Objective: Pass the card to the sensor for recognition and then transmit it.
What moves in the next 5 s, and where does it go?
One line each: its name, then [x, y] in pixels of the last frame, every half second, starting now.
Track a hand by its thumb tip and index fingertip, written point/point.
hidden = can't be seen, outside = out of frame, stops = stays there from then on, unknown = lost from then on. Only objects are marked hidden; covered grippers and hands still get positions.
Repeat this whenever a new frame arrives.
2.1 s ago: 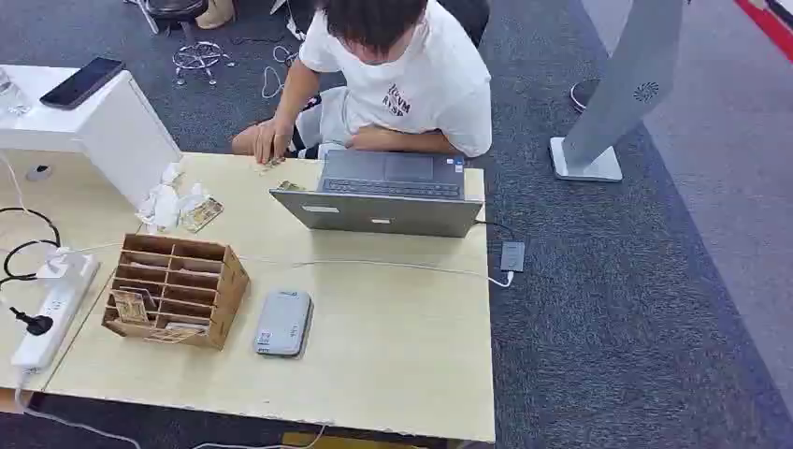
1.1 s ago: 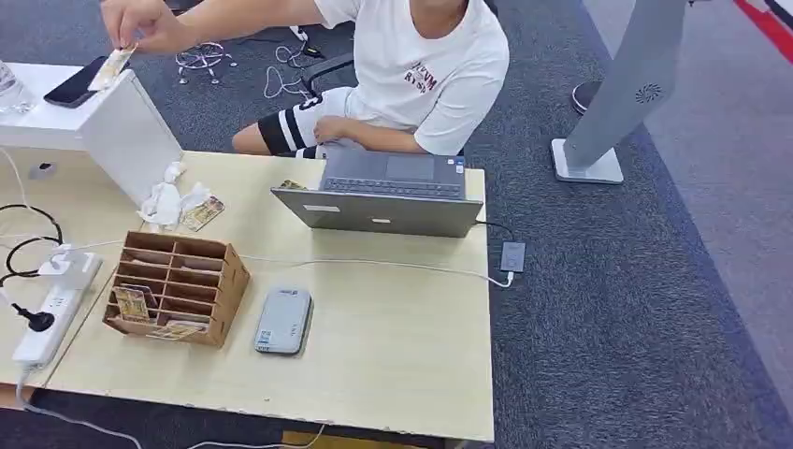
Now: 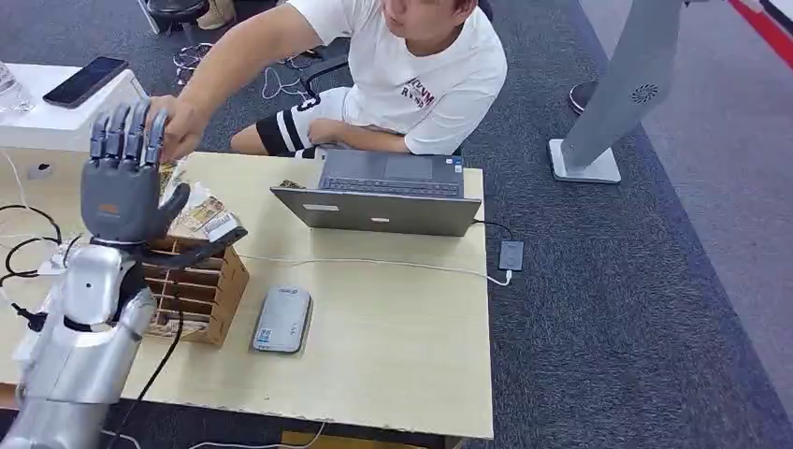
yellow printed card: [165, 180] [224, 182] [216, 185] hidden [213, 217] hidden hidden hidden [276, 322] [278, 314] [274, 278]
robot hand: [185, 187]/[164, 110] [216, 205]/[211, 114] [219, 196]/[212, 128] [216, 186]/[214, 174] [230, 218]/[229, 209] [253, 242]/[253, 233] [280, 265]/[281, 256] [279, 298]/[280, 288] [274, 308]/[275, 296] [284, 309]/[285, 299] [278, 276]/[278, 266]
human hand on the left: [172, 156]/[160, 162] [242, 162]/[230, 165] [233, 170]/[221, 171] [244, 159]/[237, 167] [298, 94]/[288, 98] [311, 78]/[300, 82] [305, 77]/[295, 82] [317, 78]/[304, 82] [317, 82]/[305, 86] [287, 100]/[276, 99] [272, 83]/[263, 89]
human hand on the right: [317, 124]/[310, 140] [315, 122]/[309, 139] [315, 122]/[309, 139] [315, 123]/[309, 139] [307, 124]/[304, 141] [343, 129]/[344, 144] [400, 134]/[408, 151] [418, 133]/[428, 151] [413, 136]/[419, 154] [384, 136]/[390, 151] [310, 121]/[310, 138]

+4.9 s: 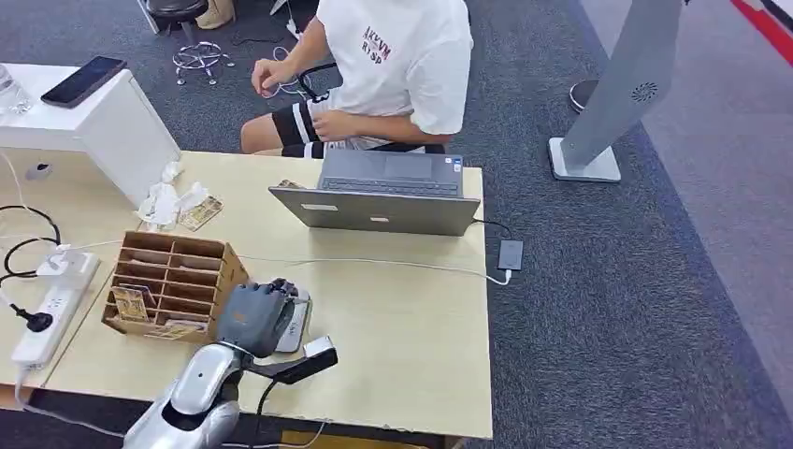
yellow printed card: [289, 301] [217, 184] [222, 174] [227, 165] [232, 160] [233, 172] [234, 185] stops
robot hand: [292, 299]/[292, 289] [219, 186]/[221, 175] [215, 179]/[208, 145] [210, 173]/[195, 116] [206, 187]/[186, 111] [200, 284]/[192, 207] [195, 381]/[198, 303] [155, 371]/[150, 294] [141, 367]/[134, 291] [150, 355]/[139, 279] [157, 344]/[146, 278]
human hand on the left: [269, 87]/[260, 94] [286, 67]/[274, 69] [271, 97]/[259, 98] [256, 127]/[244, 127] [250, 145]/[238, 144] [281, 112]/[270, 114] [311, 79]/[302, 83] stops
human hand on the right: [315, 119]/[316, 136] [290, 128]/[289, 146] [291, 128]/[289, 147] [293, 129]/[290, 148] [295, 128]/[291, 148] [300, 125]/[295, 144] [305, 122]/[300, 140] stops

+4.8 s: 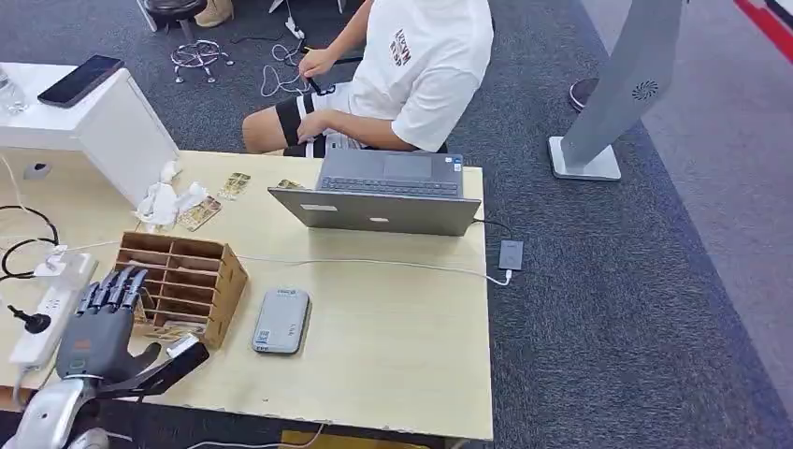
yellow printed card: [176, 331] [176, 330] [176, 328] [177, 323] [179, 316] [165, 230] [145, 146] [177, 159] [187, 264] [176, 319] [179, 326]
robot hand: [156, 347]/[144, 272] [158, 340]/[150, 288] [159, 333]/[156, 305] [162, 322]/[164, 305] [161, 310]/[170, 296] [142, 225]/[154, 212] [126, 142]/[128, 126] [147, 144]/[101, 87] outside outside outside
human hand on the left: [311, 77]/[301, 81] [311, 77]/[301, 81] [311, 78]/[301, 82] [306, 76]/[296, 79] [289, 65]/[279, 71] [254, 81]/[232, 112] [168, 97]/[165, 128] [171, 141]/[170, 160] [177, 249]/[168, 260] [170, 288]/[158, 298] [184, 262]/[168, 272]

